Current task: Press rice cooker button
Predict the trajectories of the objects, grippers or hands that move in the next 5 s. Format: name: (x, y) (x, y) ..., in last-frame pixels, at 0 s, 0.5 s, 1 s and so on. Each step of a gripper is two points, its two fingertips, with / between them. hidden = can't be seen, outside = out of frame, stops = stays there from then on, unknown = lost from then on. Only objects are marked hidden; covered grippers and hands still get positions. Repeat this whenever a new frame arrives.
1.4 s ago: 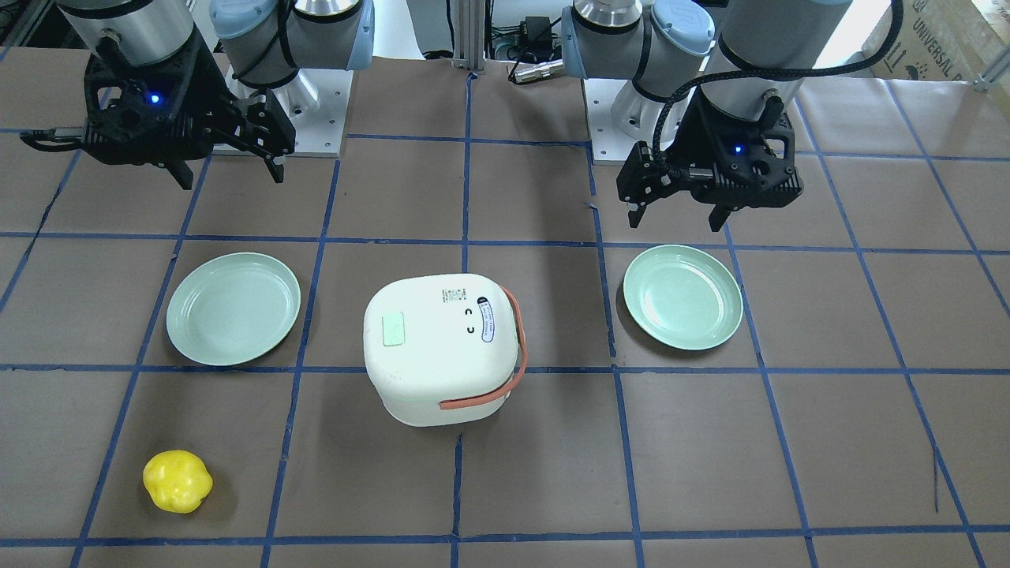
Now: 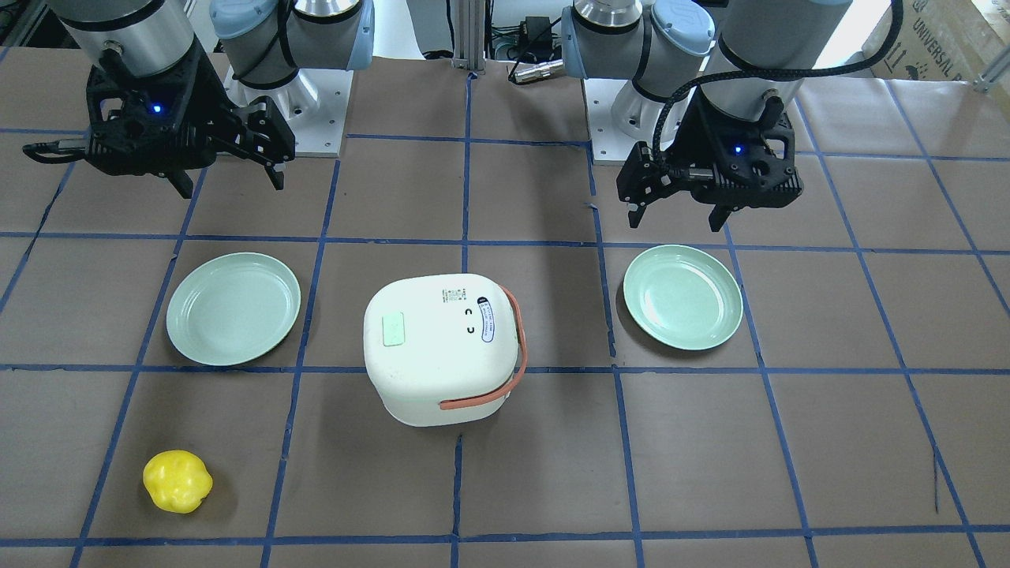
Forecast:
robot's right gripper: (277, 186)/(193, 192) (278, 186)/(194, 193) (276, 188)/(192, 194) (281, 196)/(198, 198) (325, 221)/(245, 219) (370, 261)/(306, 261) (369, 292)/(359, 293) (385, 331)/(376, 331) (392, 342)/(383, 342) (396, 337)/(387, 337) (397, 334)/(389, 335)

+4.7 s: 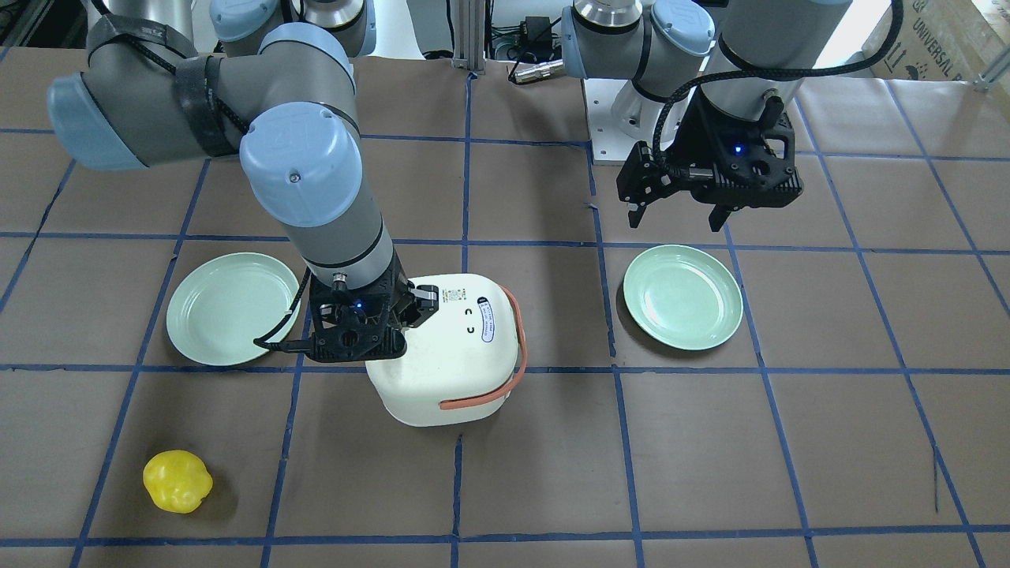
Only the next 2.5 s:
robot's right gripper: (397, 335)/(388, 336) (397, 335)/(389, 335) (395, 315)/(378, 316) (384, 265)/(313, 268) (329, 208)/(240, 210) (297, 194)/(208, 198)

